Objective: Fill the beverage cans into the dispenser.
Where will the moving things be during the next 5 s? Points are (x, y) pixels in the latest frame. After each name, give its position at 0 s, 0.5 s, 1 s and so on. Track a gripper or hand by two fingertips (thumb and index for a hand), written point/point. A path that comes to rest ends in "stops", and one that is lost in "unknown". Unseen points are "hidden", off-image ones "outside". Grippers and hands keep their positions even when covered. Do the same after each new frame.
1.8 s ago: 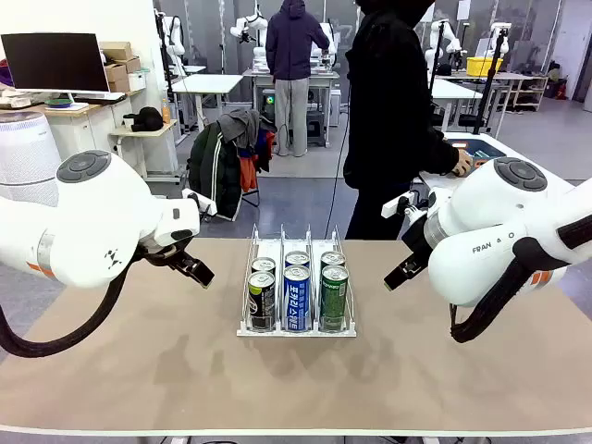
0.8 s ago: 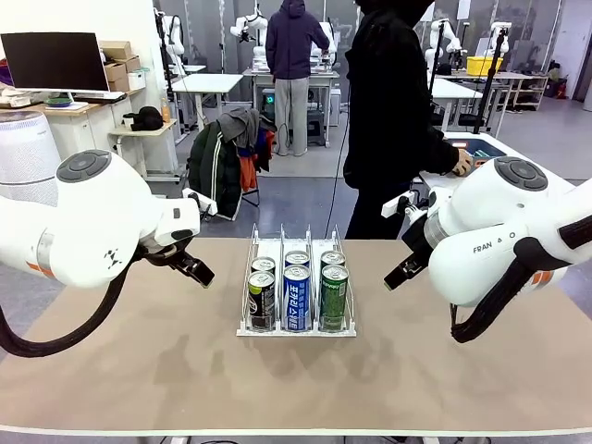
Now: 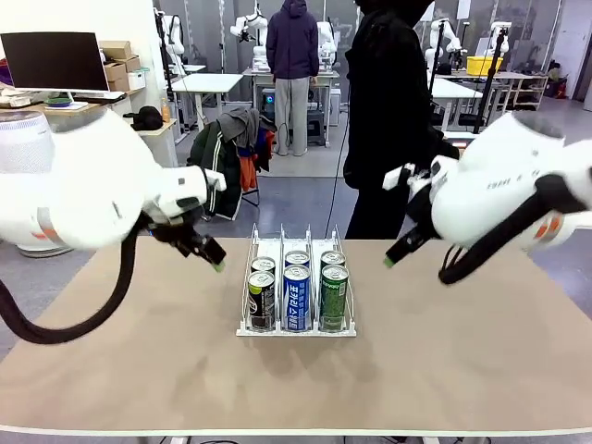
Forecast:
robot's left gripper: (220, 266)/(191, 251) (181, 203)/(155, 187) (124, 152)/(96, 133) (117, 149)/(88, 130) (117, 149)/(89, 130) (117, 149)/(89, 129) (118, 149)/(89, 129) (118, 149)/(89, 129) (97, 109)/(68, 91) (63, 55)/(40, 42) (75, 25)/(53, 13)
robot's right gripper: (413, 241)/(388, 258) (429, 175)/(415, 191) (497, 101)/(485, 114) (507, 93)/(493, 105) (523, 52)/(504, 64) (535, 34)/(512, 45) (548, 51)/(532, 56) (558, 61)/(547, 66) stops

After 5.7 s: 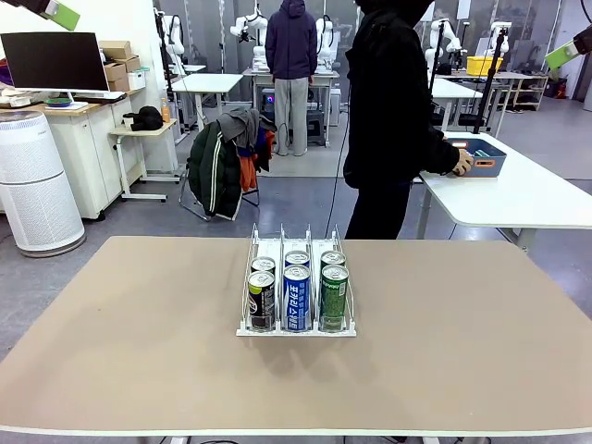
blue plastic bin: (472, 158) (472, 158) (472, 158) (472, 158) (472, 158) (472, 158) (472, 116) (455, 114) (432, 114) (384, 122) (336, 130)
hand on the left: (466, 152)/(473, 160) (466, 152)/(473, 160) (466, 152)/(474, 160) (467, 151)/(474, 160) (468, 150)/(476, 161) (487, 149)/(494, 160) (487, 105)/(494, 114) (455, 104)/(459, 114) (418, 104)/(418, 115) (355, 107)/(354, 119) (293, 109)/(290, 122)
hand on the right: outside outside outside outside outside outside (457, 93)/(460, 99) (455, 92)/(452, 100) (448, 92)/(440, 102) (415, 100)/(412, 111) (382, 109)/(384, 119)
robot's left gripper: (77, 26)/(55, 13) (84, 51)/(63, 39) (75, 53)/(56, 42) stops

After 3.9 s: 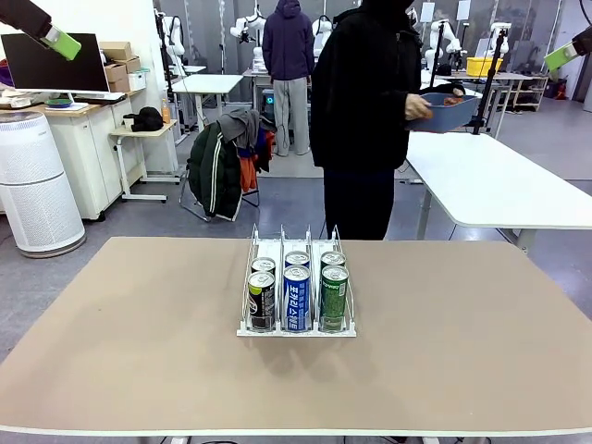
blue plastic bin: (441, 112) (394, 120) (346, 128) (308, 138) (295, 150) (293, 155) (282, 152) (280, 148) (283, 149) (288, 150) (292, 144)
black Pepsi can: hidden hidden hidden hidden hidden hidden hidden hidden (279, 140) (266, 115) (180, 122)
hand on the left: (430, 104)/(431, 115) (368, 106)/(367, 118) (306, 109)/(303, 121) (258, 117)/(254, 128) (244, 132)/(239, 141) (245, 133)/(240, 143) (249, 112)/(250, 122) (276, 123)/(271, 131) (281, 130)/(273, 139) (265, 108)/(265, 120) (188, 110)/(163, 124)
hand on the right: (454, 91)/(446, 101) (421, 99)/(418, 109) (389, 107)/(390, 117) (360, 118)/(364, 128) (349, 130)/(352, 141) (342, 129)/(350, 147) (332, 129)/(340, 145) (331, 126)/(336, 141) (333, 129)/(339, 143) (338, 130)/(344, 145) (342, 125)/(349, 140)

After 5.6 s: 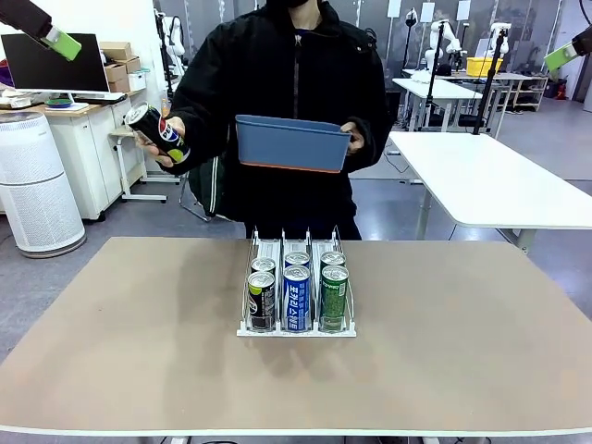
blue plastic bin: (292, 143) (290, 142) (284, 139) (281, 139) (283, 145) stops
hand on the right: (342, 129)/(350, 144) (339, 125)/(347, 141) (335, 124)/(340, 139) (334, 126)/(337, 141) (335, 132)/(339, 146) (337, 137)/(341, 150) (336, 138)/(341, 151) (336, 139)/(341, 152) (337, 135)/(342, 149) stops
robot's left gripper: (76, 54)/(56, 42) (76, 54)/(56, 42) (76, 54)/(56, 42) (76, 54)/(56, 43) (94, 77)/(68, 71) (129, 98)/(106, 88) (147, 109)/(125, 97) (154, 120)/(135, 109) (158, 122)/(139, 112) (161, 121)/(143, 113) (162, 120)/(152, 115)

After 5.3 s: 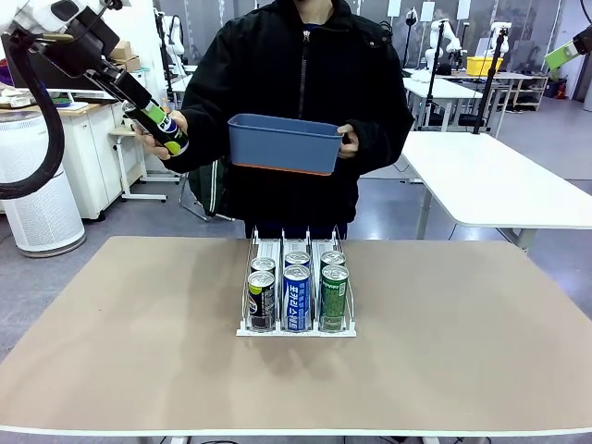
blue plastic bin: (285, 144) (286, 144) (286, 144) (286, 144) (284, 143) (284, 146) (286, 147) (288, 146) (295, 151) (299, 151) (301, 152)
black Pepsi can: (156, 126) (154, 129) (154, 129) (154, 129) (154, 130) (154, 131) (154, 131) (154, 132) (159, 139) (185, 174) (208, 219)
hand on the left: (169, 115)/(134, 128) (166, 116)/(132, 130) (166, 116)/(131, 130) (168, 114)/(132, 131) (179, 105)/(125, 136) (207, 111)/(182, 151) (231, 123)/(242, 159) (246, 122)/(235, 157) (251, 132)/(238, 165) (255, 133)/(244, 161) (256, 135)/(246, 162)
hand on the right: (338, 131)/(341, 146) (339, 131)/(342, 146) (339, 130)/(342, 146) (339, 130)/(342, 146) (337, 130)/(341, 146) (337, 134)/(340, 149) (338, 135)/(342, 150) (340, 131)/(345, 147) (345, 135)/(353, 149) (348, 135)/(357, 148) (349, 137)/(358, 149)
robot's left gripper: (160, 118)/(155, 116) (159, 121)/(149, 116) (159, 122)/(148, 115) (160, 122)/(148, 116) (160, 123)/(148, 117) (160, 124)/(148, 117) (160, 124)/(148, 117) (160, 124)/(148, 117) (161, 130)/(148, 124) (198, 164)/(179, 159) (222, 218)/(202, 209)

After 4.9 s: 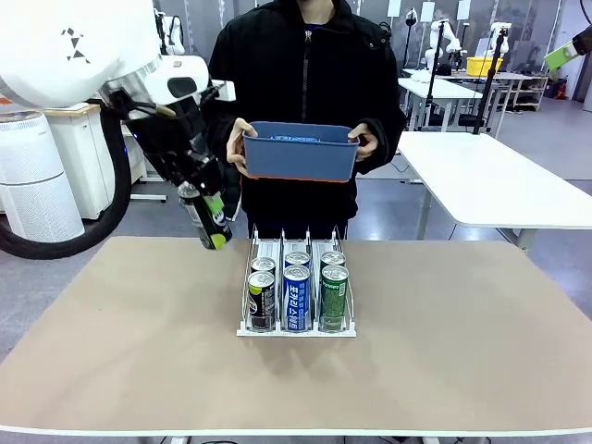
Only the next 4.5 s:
black Pepsi can: (205, 216) (216, 231) (230, 257) (243, 282) (252, 299) (254, 302) (257, 306) (260, 308) (257, 294) (254, 288)
black Pepsi can: (262, 302) (262, 302) (262, 302) (262, 302) (262, 302) (262, 302) (262, 302) (262, 298) (264, 281) (265, 274)
black Pepsi can: (264, 285) (264, 285) (264, 285) (264, 285) (264, 285) (264, 285) (264, 285) (264, 283) (266, 273) (266, 267)
robot's left gripper: (217, 209)/(197, 201) (229, 225)/(210, 215) (231, 230)/(212, 220) (253, 279)/(238, 264) (262, 301)/(251, 283) (261, 301)/(252, 283) (261, 306)/(252, 288) (268, 310)/(260, 293) (260, 292)/(252, 274) (260, 289)/(252, 272)

